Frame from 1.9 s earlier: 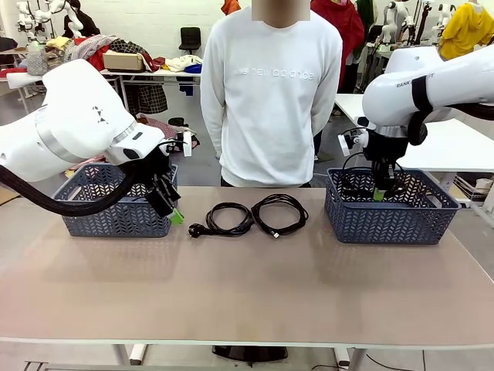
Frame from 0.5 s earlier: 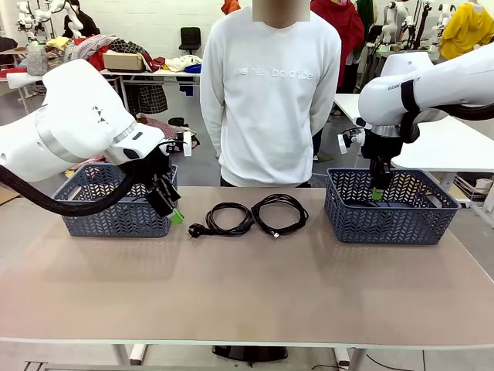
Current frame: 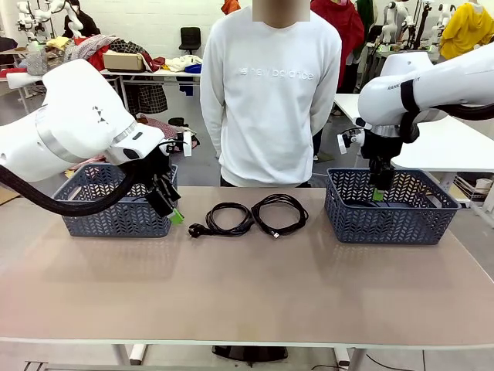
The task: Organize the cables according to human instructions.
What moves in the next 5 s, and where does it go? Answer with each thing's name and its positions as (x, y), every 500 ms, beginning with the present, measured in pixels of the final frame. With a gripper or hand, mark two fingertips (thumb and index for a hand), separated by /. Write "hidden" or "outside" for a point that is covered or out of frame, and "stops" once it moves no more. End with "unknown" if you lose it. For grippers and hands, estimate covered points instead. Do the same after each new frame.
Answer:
robot's right gripper: (374, 185)/(378, 200) (374, 185)/(378, 201) (373, 186)/(377, 201) (365, 178)/(366, 194) (344, 187)/(339, 204) (332, 200)/(326, 218) (333, 208)/(327, 228) stops

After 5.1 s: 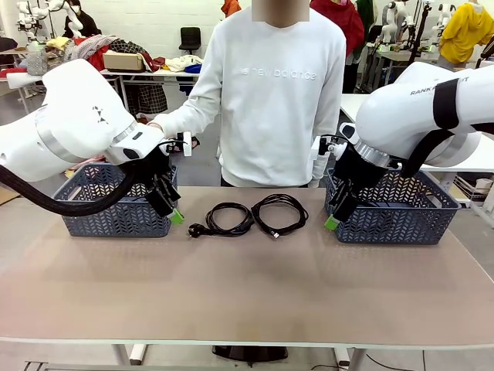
hand on the left: (148, 155)/(136, 172) (149, 162)/(137, 181) (152, 164)/(140, 182) (155, 164)/(142, 181) (156, 164)/(145, 180) (157, 160)/(147, 177) (155, 156)/(147, 173) stops
robot's left gripper: (179, 221)/(178, 199) (192, 225)/(196, 201) (214, 227)/(219, 204) (217, 228)/(221, 207) (219, 228)/(223, 207) (221, 233)/(226, 213) (225, 239)/(230, 220) (224, 241)/(228, 222) (225, 242)/(228, 224) (224, 242)/(227, 227) (226, 238)/(227, 231)

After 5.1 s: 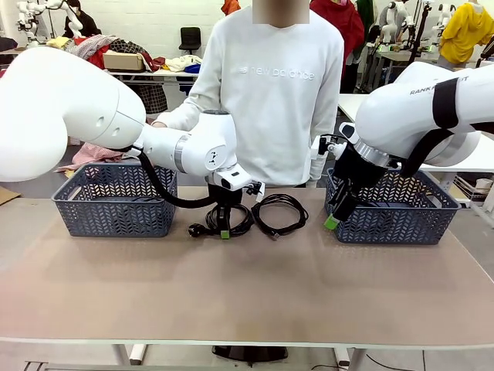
black power cord with plug: (224, 220) (223, 219) (221, 208) (208, 186) (177, 169) (147, 158) (129, 165) (125, 174) (126, 178) (127, 191) (127, 208)
hand on the left: (157, 156)/(148, 172) (162, 149)/(154, 162) (167, 139)/(157, 150) outside outside outside outside outside outside outside outside
robot's left gripper: (226, 237)/(227, 232) (227, 235)/(227, 232) (224, 222)/(224, 219) (217, 189)/(218, 186) (189, 163)/(190, 160) (149, 166)/(150, 163) (130, 175)/(131, 172) (126, 182)/(128, 179) (127, 188)/(128, 184) (126, 191)/(130, 182) (126, 191)/(132, 173)

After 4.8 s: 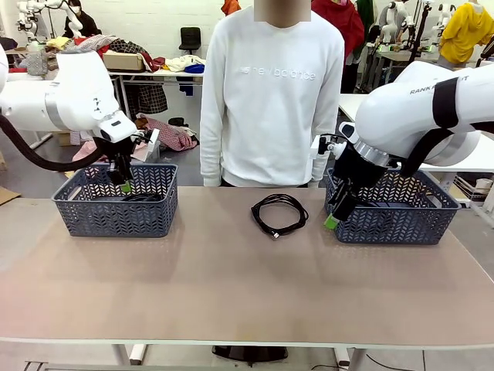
robot's left gripper: (125, 192)/(130, 176) (125, 190)/(132, 172) (126, 191)/(132, 172) (126, 191)/(133, 173) (146, 190)/(149, 171) (170, 206)/(170, 188) (180, 222)/(179, 201) stops

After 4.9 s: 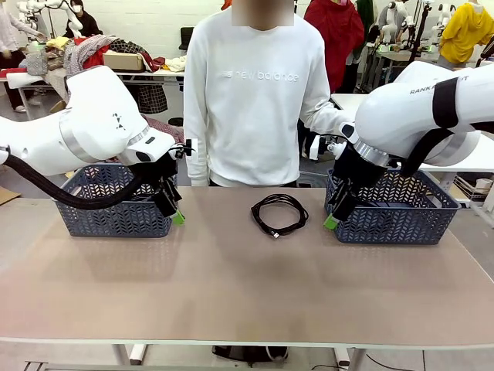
robot's right gripper: (333, 207)/(327, 227) (333, 207)/(327, 227) (325, 207)/(315, 225) (298, 201)/(278, 214) (286, 200)/(265, 211) (286, 200)/(265, 212) (284, 207)/(262, 217) (274, 217)/(251, 227) (272, 219)/(248, 229) stops

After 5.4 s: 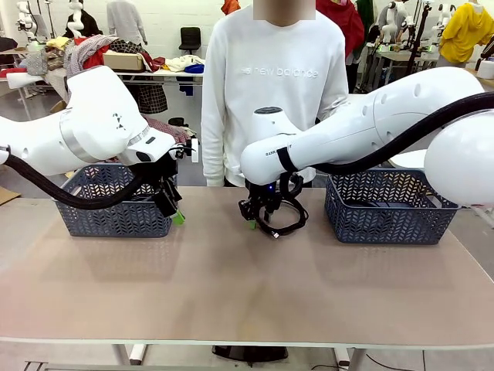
coiled black USB cable: (279, 216) (278, 213) (275, 208) (275, 187) (295, 166) (325, 163) (356, 159) (367, 164) (373, 172) (379, 179) (377, 210)
hand on the right: outside outside outside (347, 157)/(357, 156) (320, 172)/(324, 178) outside outside outside outside outside outside
robot's right gripper: (265, 224)/(255, 227) (260, 225)/(259, 226) (259, 218)/(256, 219) (266, 198)/(264, 200) (297, 172)/(297, 174) (331, 162)/(331, 164) (361, 168)/(360, 170) (381, 177)/(381, 180) (385, 185)/(385, 188) (385, 189)/(385, 195) (385, 180)/(384, 194)

